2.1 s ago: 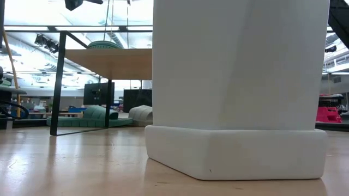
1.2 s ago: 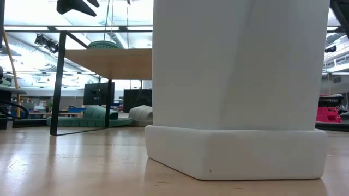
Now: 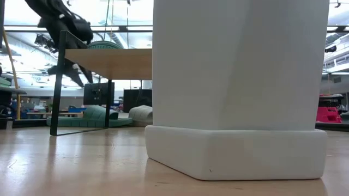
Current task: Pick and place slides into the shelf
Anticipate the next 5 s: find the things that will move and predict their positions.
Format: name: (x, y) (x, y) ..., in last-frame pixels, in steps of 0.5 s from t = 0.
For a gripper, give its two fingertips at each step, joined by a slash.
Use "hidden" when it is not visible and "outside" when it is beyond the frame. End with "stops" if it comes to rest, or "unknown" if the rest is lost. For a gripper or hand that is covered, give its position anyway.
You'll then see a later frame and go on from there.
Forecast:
green slide sandal: (91, 118) (91, 118) (91, 118) (91, 118) (91, 116) (89, 94) (90, 65) (106, 39) (124, 18) (135, 10) (142, 9)
robot's left gripper: (84, 87)/(92, 83) (92, 102)/(100, 97) (93, 110)/(103, 105) (101, 116)/(110, 111) (106, 114)/(107, 113) (106, 91)/(106, 91) (110, 64)/(110, 64) (122, 28)/(122, 28) outside outside outside
robot's right gripper: (219, 24)/(229, 34) (221, 26)/(231, 37) (221, 26)/(231, 37) (221, 26)/(231, 37) (220, 25)/(230, 34) (221, 26)/(229, 34) (221, 26)/(229, 34) (205, 9)/(210, 19) outside outside outside

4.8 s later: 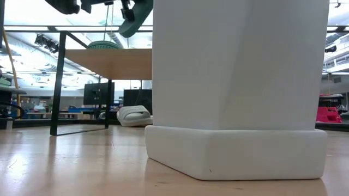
green slide sandal: (140, 10) (146, 8) (151, 7) (153, 6) (153, 6) (153, 5) (153, 5) hidden hidden hidden hidden
robot's right gripper: outside outside outside outside outside outside outside outside outside/(199, 3) (186, 12)/(188, 17) (180, 27)/(182, 32)

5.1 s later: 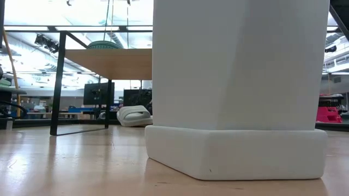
green slide sandal: hidden hidden (173, 35) (165, 33) (158, 36) (152, 40) (147, 44) (145, 46) (144, 46) (141, 45) (141, 45)
wooden shelf with black frame: (136, 73) (136, 73) (123, 71) (120, 71) stops
robot's right gripper: (180, 28)/(182, 33) (179, 30)/(182, 35) (176, 37)/(179, 42) (182, 25)/(183, 30) (172, 30)/(174, 36) (170, 32)/(171, 38) (166, 39)/(168, 44) (165, 39)/(167, 47) (164, 38)/(169, 53) (164, 36)/(169, 55) (164, 35)/(169, 55)

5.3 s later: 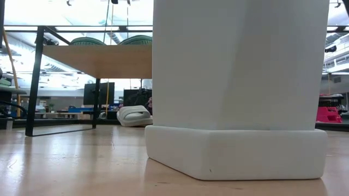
robot's right gripper: (164, 30)/(169, 50) (165, 37)/(173, 60) (165, 45)/(175, 66) (165, 50)/(177, 70) (165, 49)/(177, 70) (164, 45)/(179, 71) (165, 41)/(179, 68) (167, 43)/(182, 69) (168, 45)/(182, 69) (170, 51)/(185, 73) (169, 50)/(181, 70)

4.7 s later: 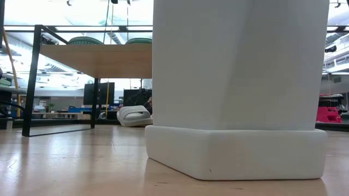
robot's left gripper: outside outside outside outside outside outside outside outside outside (147, 7)/(148, 3) (144, 10)/(146, 6)
robot's right gripper: (171, 53)/(186, 73) (169, 49)/(181, 70) (168, 50)/(180, 70) (167, 46)/(178, 67) (165, 42)/(176, 65) (167, 45)/(180, 67) (194, 47)/(208, 65) (222, 61)/(240, 72) (216, 69)/(231, 79) (228, 87)/(243, 95) (233, 94)/(250, 102)

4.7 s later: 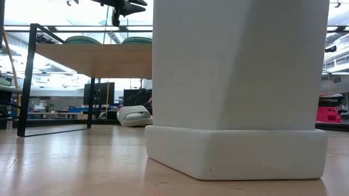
robot's right gripper: (232, 88)/(248, 96) (234, 101)/(252, 108) (236, 113)/(255, 119) (231, 119)/(247, 124) (237, 120)/(243, 122) (231, 105)/(233, 107) (233, 70)/(235, 71) (220, 41)/(220, 43) (211, 24)/(211, 26) (218, 28)/(217, 30) (224, 37)/(224, 40)

